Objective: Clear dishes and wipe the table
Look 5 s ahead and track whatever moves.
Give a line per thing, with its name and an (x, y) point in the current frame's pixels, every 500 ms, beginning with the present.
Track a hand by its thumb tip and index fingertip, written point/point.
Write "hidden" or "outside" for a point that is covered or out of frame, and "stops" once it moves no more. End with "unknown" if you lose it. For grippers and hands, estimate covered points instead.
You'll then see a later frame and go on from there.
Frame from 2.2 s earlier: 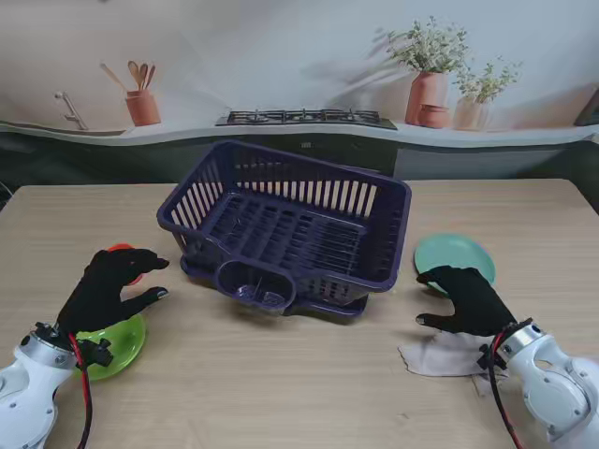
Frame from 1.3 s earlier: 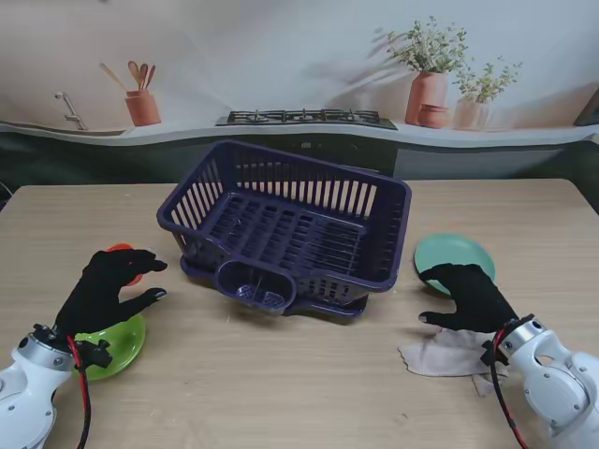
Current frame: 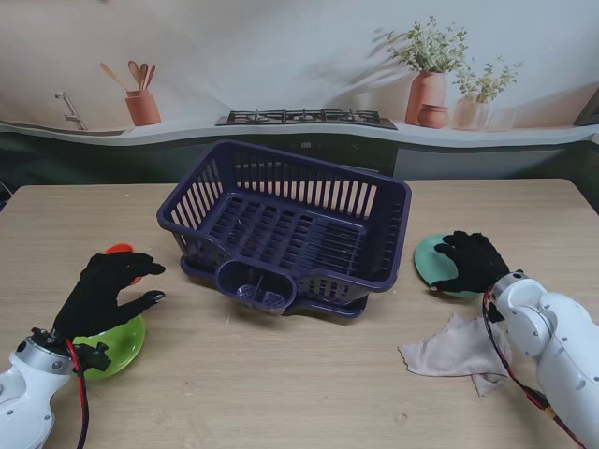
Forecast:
teal plate: (455, 265) (454, 264) (454, 263) (456, 261) (459, 255) (462, 250) (466, 241) (469, 227) (460, 201) (425, 179) (375, 184)
right black-gloved robot hand: (431, 287)/(435, 248) (429, 291)/(435, 254) (433, 294)/(436, 256) (440, 292)/(436, 258) (448, 282)/(438, 257) (454, 265)/(443, 249) (460, 250)/(452, 235) (465, 233)/(458, 219) (460, 208)/(453, 194) (431, 187)/(424, 170) (383, 188)/(376, 170)

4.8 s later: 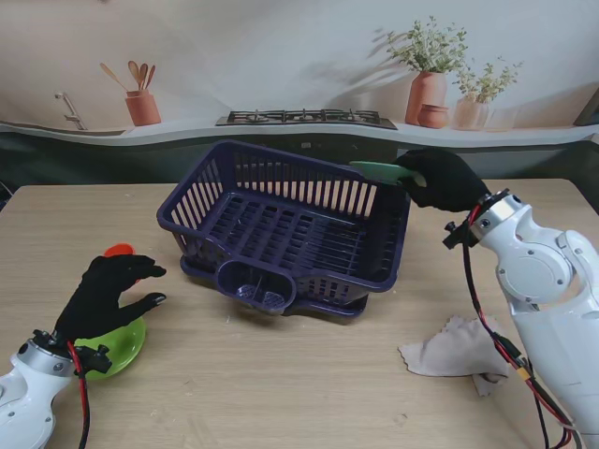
teal plate: (393, 175) (343, 199) (313, 229) (316, 243) (317, 257) (318, 264) stops
right black-gloved robot hand: (402, 181)/(395, 164) (351, 202)/(343, 181) (318, 228)/(310, 207) (312, 239)/(306, 216) (305, 250)/(301, 226) (305, 256)/(299, 232) (303, 255)/(299, 232) (310, 249)/(304, 232) (329, 236)/(319, 222) (373, 229)/(363, 210) (413, 233)/(405, 212)

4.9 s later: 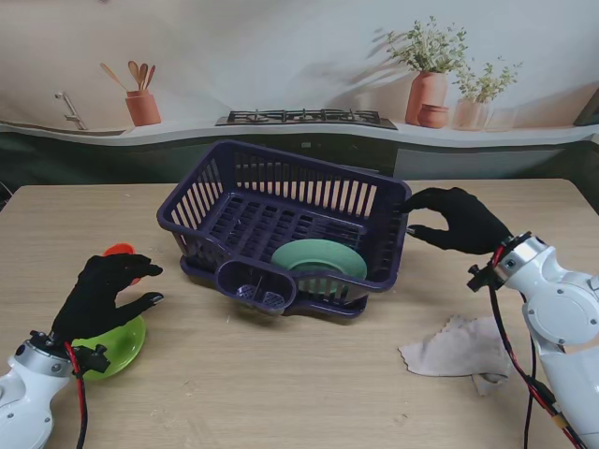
left black-gloved robot hand: (161, 297)/(161, 270) (159, 298)/(158, 270) (154, 302)/(154, 274) (139, 310)/(134, 280) (136, 332)/(121, 299) (137, 346)/(115, 313) (146, 350)/(118, 320) (147, 353)/(118, 325) (146, 356)/(117, 331) (141, 359)/(117, 332) (130, 359)/(118, 337)
right black-gloved robot hand: (409, 230)/(401, 209) (430, 245)/(425, 224) (434, 258)/(431, 238) (437, 261)/(435, 240) (436, 264)/(435, 244) stops

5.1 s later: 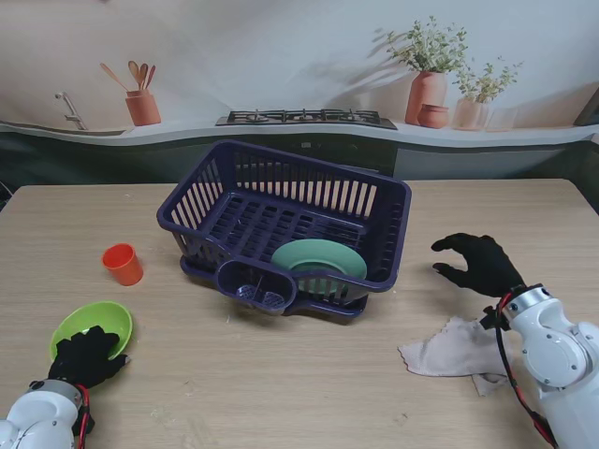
lime green bowl: (91, 337) (88, 332) (91, 316) (93, 286) (95, 255) (100, 221) (121, 182) (164, 154) (213, 155) (246, 167) (256, 176)
left black-gloved robot hand: (127, 359)/(118, 339) (118, 348)/(117, 331) (122, 332)/(120, 314) (126, 306)/(122, 288) (126, 278)/(122, 259) (126, 247)/(121, 226) (139, 211)/(135, 187) (177, 181)/(177, 155) (223, 179)/(226, 152) (256, 184)/(263, 161) (272, 191)/(279, 166)

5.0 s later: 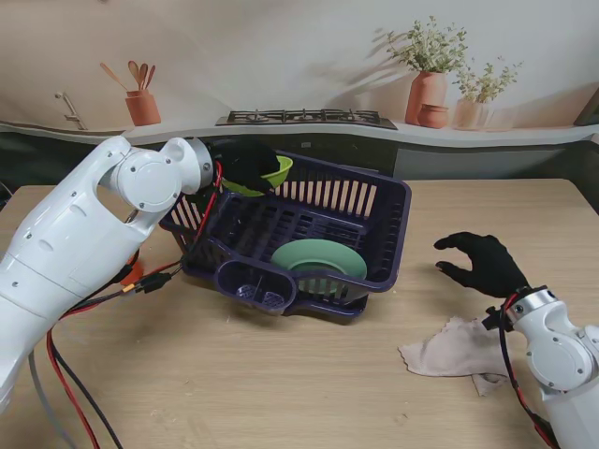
lime green bowl: (256, 176) (270, 187) (280, 196) (288, 208) (293, 210) (304, 217) (309, 224) (311, 223) (316, 225) (320, 237) (323, 239)
left black-gloved robot hand: (272, 191)/(279, 166) (285, 202)/(293, 179) (298, 210)/(304, 188) (306, 220)/(312, 199) (312, 223)/(317, 202) (321, 227)/(327, 207) (323, 232)/(330, 211) (324, 233)/(328, 214) (325, 235)/(328, 218) (335, 235)/(331, 223) (337, 227)/(332, 215)

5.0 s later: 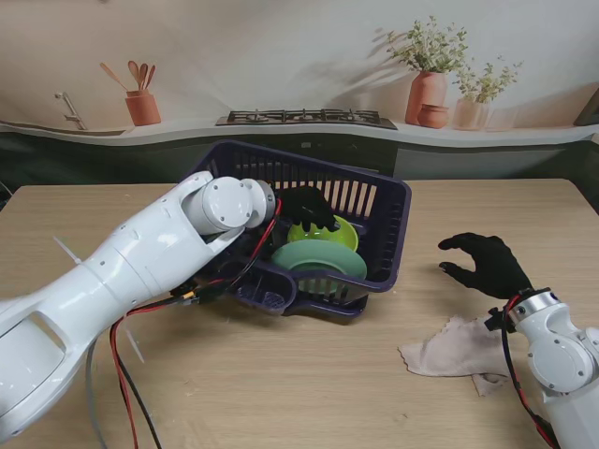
left black-gloved robot hand: (337, 227)/(332, 215) (324, 202)/(319, 189) (285, 183)/(285, 169) (233, 179)/(241, 165) (189, 192)/(198, 174) (160, 204)/(167, 185) (146, 219)/(151, 198) (136, 244)/(138, 220) (127, 267)/(128, 242) (126, 281)/(125, 257) (127, 289)/(124, 265)
right black-gloved robot hand: (440, 265)/(439, 245) (440, 265)/(439, 245) (439, 265)/(438, 246) (436, 268)/(434, 248) (432, 269)/(431, 250) (430, 270)/(429, 251) (428, 272)/(427, 252) (425, 273)/(424, 254) (424, 274)/(423, 256) stops

